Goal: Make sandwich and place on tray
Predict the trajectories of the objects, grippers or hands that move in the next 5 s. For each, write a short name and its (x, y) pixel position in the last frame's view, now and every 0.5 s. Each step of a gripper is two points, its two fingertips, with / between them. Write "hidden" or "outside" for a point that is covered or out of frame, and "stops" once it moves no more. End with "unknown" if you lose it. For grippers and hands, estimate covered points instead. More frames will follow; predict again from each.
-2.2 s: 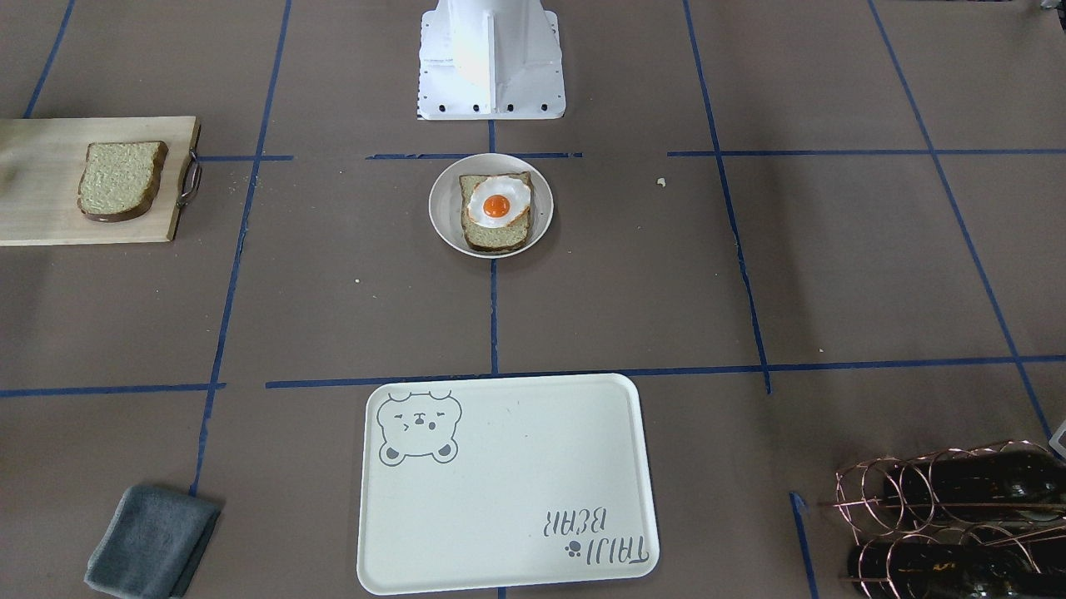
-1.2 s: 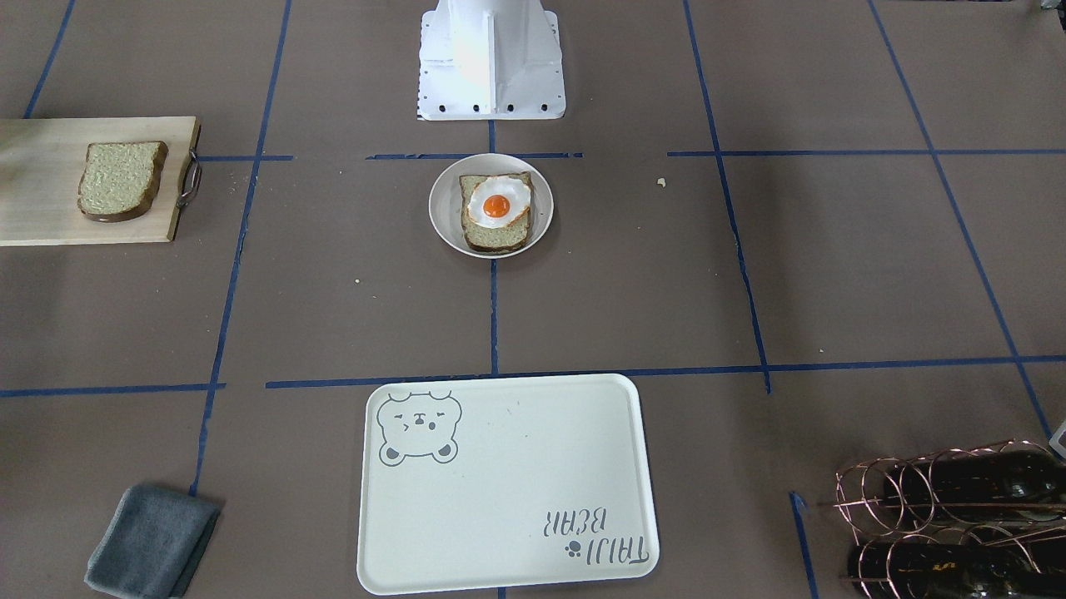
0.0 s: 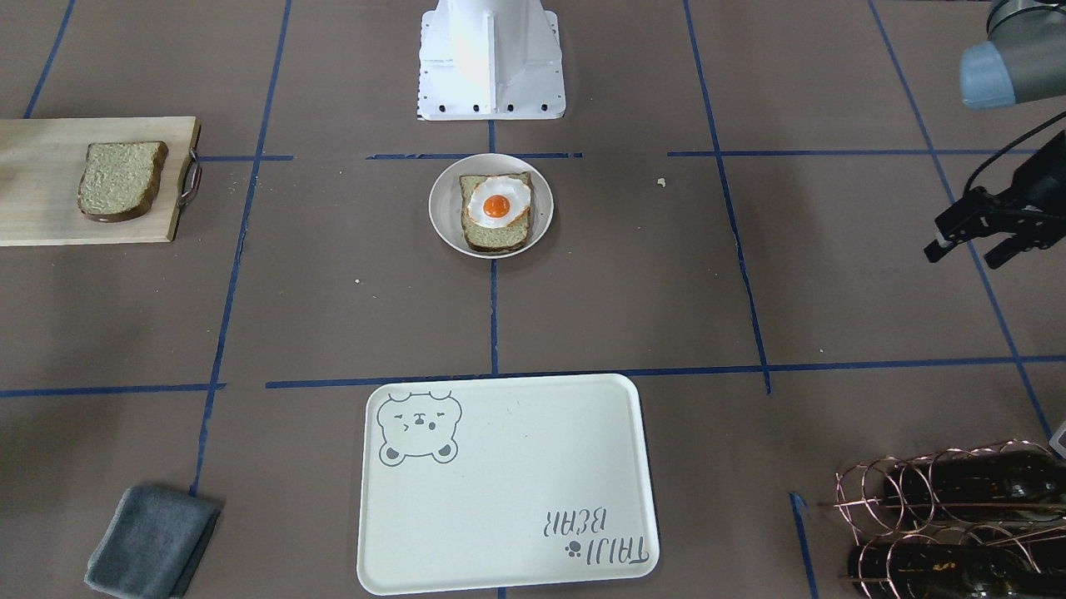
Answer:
plain bread slice: (122, 180) (122, 180) (122, 180) (122, 180) (122, 180) (120, 180) (117, 180) (124, 180) (163, 184) (202, 189) (310, 186)
robot's left gripper: (986, 264)/(929, 257) (857, 250)/(809, 244) (758, 245)/(711, 240) (722, 239)/(674, 235) stops
robot's right gripper: outside (39, 222)/outside (67, 192)/(9, 199) (101, 180)/(45, 185) (107, 176)/(58, 180) (105, 179)/(69, 182) (96, 182)/(85, 183) (101, 180)/(92, 181) (108, 170)/(102, 172) (156, 176)/(154, 176) (265, 181)/(264, 182)

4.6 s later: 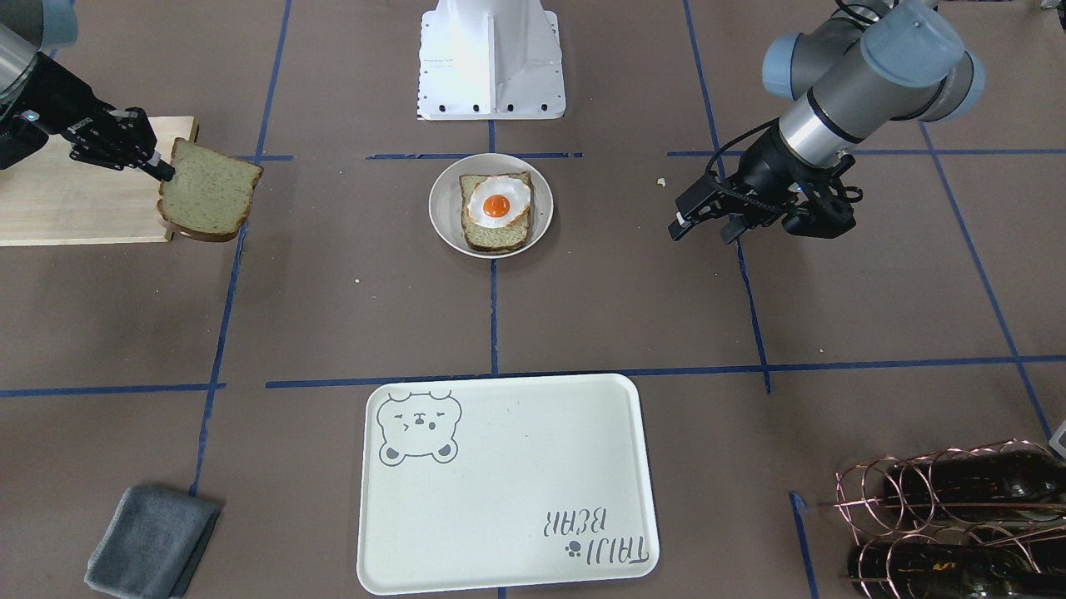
plain bread slice: (210, 190) (336, 185) (423, 182) (480, 180) (492, 185) stops
robot's left gripper: (721, 240)/(674, 236) (724, 241)/(676, 237) (724, 242)/(677, 239) (726, 242)/(679, 240) (731, 245)/(684, 244) (721, 243)/(674, 240) (650, 220)/(604, 219) (601, 203)/(559, 205) (570, 191)/(538, 193) (561, 190)/(536, 192) (556, 193)/(536, 195)
robot's right gripper: (172, 178)/(171, 179) (297, 179)/(295, 180) (414, 170)/(413, 171) (459, 171)/(457, 171) (471, 179)/(468, 181) (468, 183)/(443, 195) (423, 204)/(373, 215) (379, 202)/(320, 209) (372, 203)/(312, 210) stops

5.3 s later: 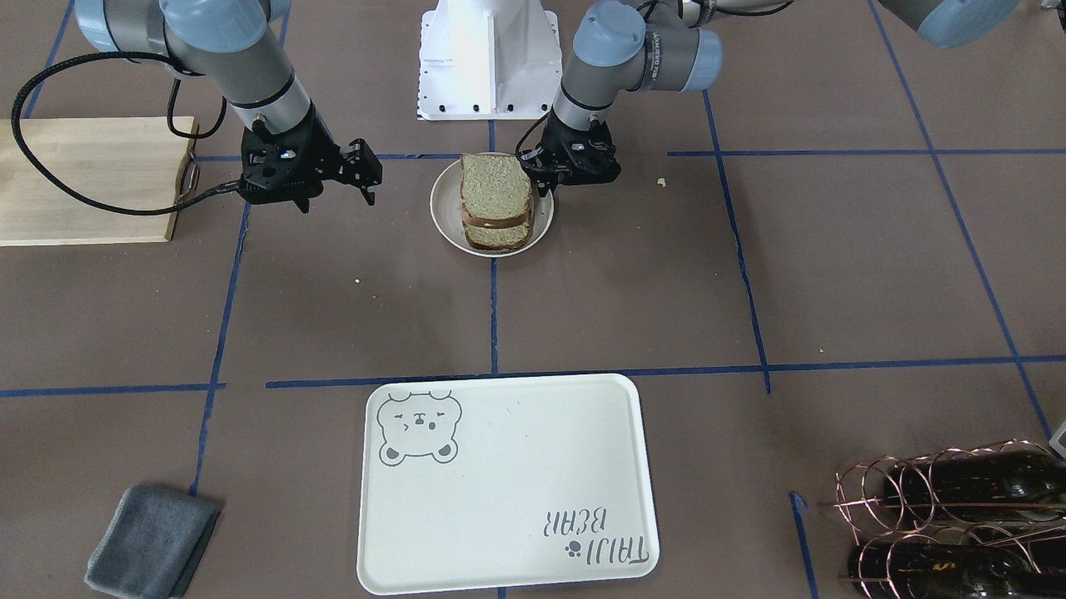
plain bread slice: (495, 190) (485, 184) (476, 178) (497, 222) (497, 300) (489, 381) (493, 426) (500, 462) (503, 479) stops
round white plate: (491, 205) (481, 199) (471, 193) (492, 237) (496, 315) (493, 396) (500, 441) (509, 478) (513, 496) stops
bread slice with fried egg: (495, 211) (486, 206) (477, 201) (502, 245) (505, 322) (502, 402) (508, 444) (516, 478) (520, 494) stops
robot's left gripper: (549, 193)/(540, 194) (535, 188)/(532, 188) (527, 179)/(524, 179) (544, 210)/(542, 210) (561, 273)/(559, 273) (544, 339)/(541, 341) (546, 406)/(545, 408) (543, 423)/(542, 426) (551, 402)/(542, 416) (604, 312)/(577, 335) (703, 254)/(653, 269)
robot's right gripper: (371, 202)/(311, 210) (362, 203)/(301, 210) (337, 204)/(275, 212) (285, 208)/(220, 218) (151, 225)/(76, 239) (38, 243)/outside outside outside outside outside outside

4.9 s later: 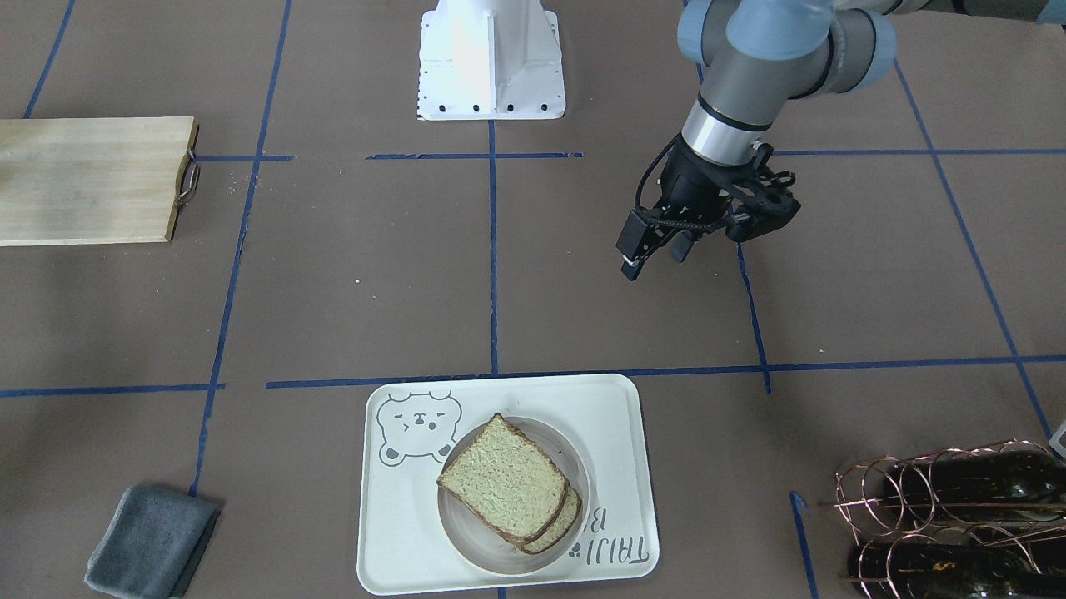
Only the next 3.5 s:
robot's left gripper: (673, 262)/(632, 277) (844, 249)/(777, 258) (1046, 247)/(965, 245) outside outside outside stops

